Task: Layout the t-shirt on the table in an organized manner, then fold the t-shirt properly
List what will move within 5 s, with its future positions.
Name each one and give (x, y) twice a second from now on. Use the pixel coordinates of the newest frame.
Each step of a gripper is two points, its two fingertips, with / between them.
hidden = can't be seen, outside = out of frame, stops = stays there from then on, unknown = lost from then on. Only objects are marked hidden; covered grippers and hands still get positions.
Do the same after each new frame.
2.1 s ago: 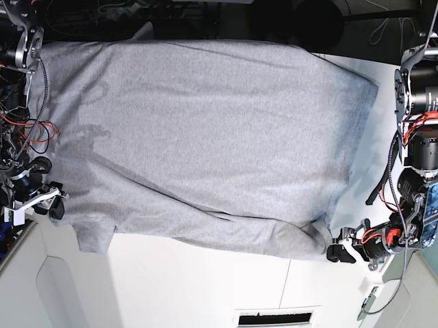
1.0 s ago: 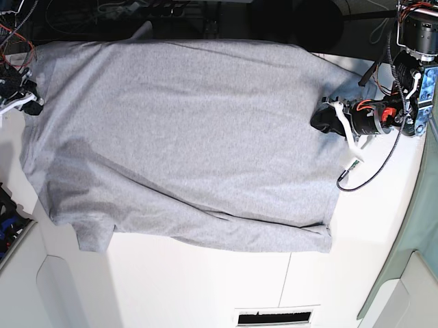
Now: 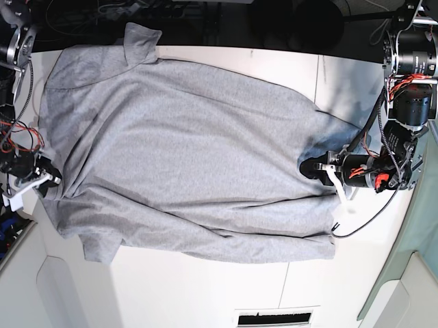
grey t-shirt: (185, 158) (185, 158) (187, 155) (187, 159) (186, 157) (185, 157) (185, 157) (185, 157) (185, 158) (182, 155) (175, 146)
robot's left gripper: (304, 171)/(300, 170) (324, 137)/(320, 136) (319, 101)/(316, 100) (292, 96)/(288, 95) (309, 119)/(303, 116) (352, 104)/(340, 99) (357, 88)/(341, 83) (355, 88)/(339, 82) (346, 90)/(329, 85) (340, 91)/(340, 90) (348, 107)/(347, 106)
robot's right gripper: (59, 186)/(58, 186) (56, 122)/(56, 122) (58, 140)/(58, 140) (62, 175)/(62, 175) (18, 173)/(18, 173) (14, 96)/(14, 96) (30, 90)/(20, 84) (62, 82)/(51, 78) (71, 69)/(61, 67) (63, 67)/(63, 67) (39, 52)/(38, 52)

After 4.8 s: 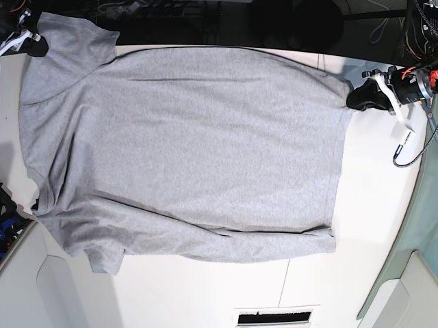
grey t-shirt: (177, 148) (177, 155) (181, 174) (179, 184) (178, 186) (178, 186) (178, 186) (178, 186) (179, 179) (181, 166) (183, 153)
robot's left gripper: (347, 105)/(346, 105) (367, 120)/(367, 120) (365, 129)/(365, 128) (354, 151)/(354, 151) (353, 173)/(347, 172) (348, 167)/(336, 165) (343, 162)/(328, 160) (355, 155)/(336, 154) (345, 159)/(328, 160) (331, 140)/(329, 139) (345, 102)/(344, 101)
robot's right gripper: (44, 56)/(44, 56) (25, 65)/(25, 65) (33, 128)/(33, 128) (43, 162)/(42, 162) (49, 153)/(39, 148) (15, 155)/(5, 147) (24, 117)/(12, 105) (53, 132)/(41, 120) (59, 141)/(47, 129) (52, 121)/(52, 121) (45, 96)/(44, 95)

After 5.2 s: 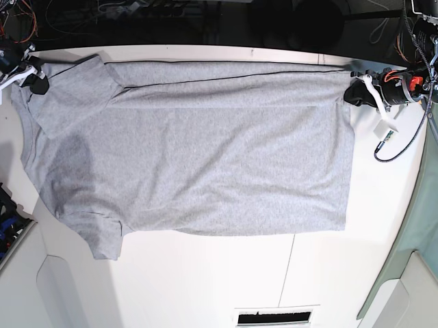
grey t-shirt: (183, 148) (185, 148) (186, 148) (186, 148) (186, 148) (186, 148) (182, 142) (176, 131) (171, 122) stops
robot's left gripper: (345, 100)/(343, 99) (343, 113)/(334, 108) (347, 163)/(332, 155) (335, 173)/(320, 167) (351, 184)/(333, 182) (343, 184)/(324, 186) (321, 180)/(321, 180) (338, 158)/(337, 158) (338, 139)/(329, 135) (338, 140)/(328, 136) (339, 136)/(328, 130)
robot's right gripper: (45, 94)/(44, 94) (28, 105)/(18, 99) outside (15, 204)/(3, 196) (30, 175)/(19, 168) (50, 182)/(41, 177) (41, 193)/(40, 192) (22, 161)/(20, 161) (15, 142)/(4, 138) (13, 210)/outside (82, 193)/(65, 190)

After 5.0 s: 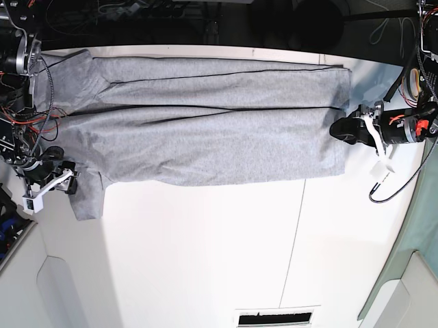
grey t-shirt: (173, 122) (175, 122) (174, 122) (174, 120) (174, 109) (174, 99) (174, 95) (174, 95) (174, 94) stops
robot's left gripper: (338, 135)/(328, 130) (344, 164)/(329, 157) (347, 166)/(331, 163) (338, 162)/(337, 161) (345, 170)/(344, 170) (350, 133)/(350, 132) (353, 109)/(343, 105) (372, 121)/(360, 119) (360, 107)/(347, 108) (346, 109)/(333, 110) (316, 90)/(314, 90)
robot's right gripper: (77, 193)/(60, 190) (95, 194)/(85, 193) (90, 192)/(89, 192) (69, 192)/(68, 192) (21, 177)/(20, 177) (24, 123)/(22, 123) (49, 104)/(34, 101) (22, 122)/(12, 119) (51, 106)/(51, 106) (55, 106)/(55, 105) (55, 106)/(55, 106)

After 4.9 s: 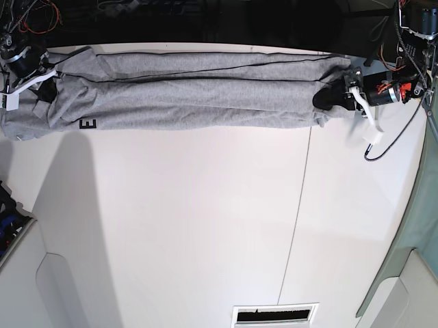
grey t-shirt: (172, 91) (185, 92) (210, 114) (186, 109) (183, 110) (182, 110) (182, 110) (137, 113) (118, 118) (139, 126) (147, 126)
robot's left gripper: (319, 92)/(312, 91) (332, 115)/(330, 114) (366, 171)/(365, 171) (279, 154)/(278, 152) (212, 134)/(200, 119) (239, 175)/(225, 164) (299, 182)/(284, 173) (335, 155)/(320, 149) (305, 112)/(290, 106) (272, 108)/(257, 104) (257, 103)/(241, 97)
robot's right gripper: (55, 106)/(55, 105) (55, 126)/(53, 125) (48, 145)/(39, 142) (48, 145)/(39, 141) (43, 141)/(27, 134) (44, 115)/(32, 106) (97, 108)/(84, 102) (55, 109)/(54, 108) (15, 147)/(14, 146) (88, 163)/(86, 163) (208, 135)/(185, 146)

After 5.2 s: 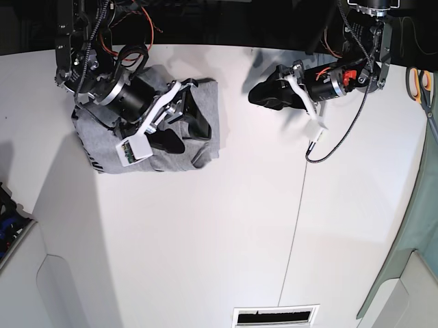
grey t-shirt: (146, 124) (148, 124) (148, 124) (148, 124) (148, 124) (148, 124) (148, 124) (148, 124) (151, 124) (168, 123) (178, 123)
robot's left gripper: (266, 105)/(251, 100) (217, 91)/(214, 87) (204, 94)/(200, 90) (226, 106)/(222, 102) (245, 103)/(241, 100) (268, 120)/(264, 117) (266, 121)/(262, 118) (263, 112)/(259, 109) stops
robot's right gripper: (208, 141)/(186, 153) (108, 211)/(108, 211) (99, 209)/(99, 209) (106, 198)/(106, 198) (127, 131)/(127, 131) (185, 96)/(163, 112) (182, 102)/(160, 118) (182, 103)/(161, 118) (172, 123)/(171, 124) (203, 130)/(202, 130) (228, 106)/(225, 108)

